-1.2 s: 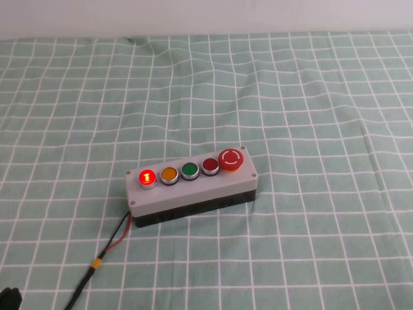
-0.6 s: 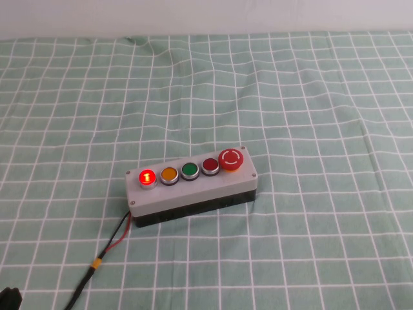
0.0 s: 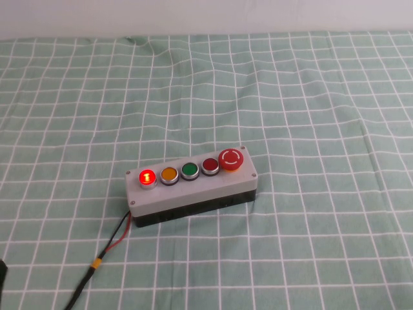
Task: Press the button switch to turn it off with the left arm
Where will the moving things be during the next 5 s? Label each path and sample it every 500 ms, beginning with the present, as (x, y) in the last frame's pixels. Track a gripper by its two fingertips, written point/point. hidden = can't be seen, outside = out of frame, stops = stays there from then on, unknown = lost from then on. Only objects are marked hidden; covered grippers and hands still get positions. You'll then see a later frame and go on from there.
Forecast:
robot's left gripper: (4, 269)/(4, 269) outside outside outside outside (63, 73)/(63, 73) (125, 115)/(125, 115) (131, 152)/(131, 152) (140, 164)/(140, 164) (147, 178)/(147, 178) (136, 130)/(136, 130)

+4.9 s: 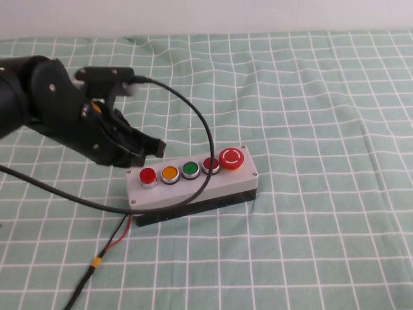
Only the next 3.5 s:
robot's left gripper: (142, 161)/(142, 161) (12, 24)/(12, 24) outside outside outside (5, 264)/(5, 264) (32, 299)/(32, 299) (32, 299)/(32, 299)

